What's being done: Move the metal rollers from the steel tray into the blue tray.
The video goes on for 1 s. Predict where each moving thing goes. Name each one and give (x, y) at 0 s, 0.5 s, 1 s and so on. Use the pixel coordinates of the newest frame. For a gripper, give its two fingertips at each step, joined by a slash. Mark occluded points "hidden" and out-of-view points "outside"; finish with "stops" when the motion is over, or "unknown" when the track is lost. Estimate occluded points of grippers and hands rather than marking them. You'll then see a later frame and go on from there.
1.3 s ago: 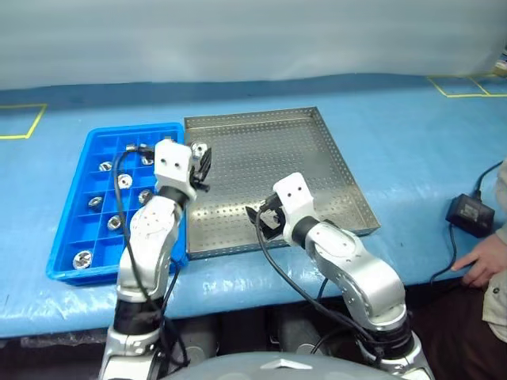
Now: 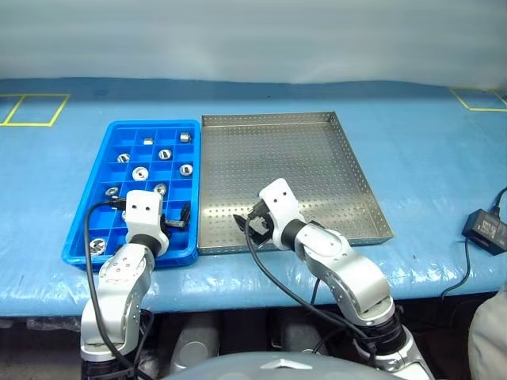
left gripper: (138, 201)/(188, 203) (124, 190)/(177, 191) (123, 190)/(174, 193)
right gripper: (234, 215)/(265, 194) (231, 213)/(263, 192) (245, 217)/(273, 194)

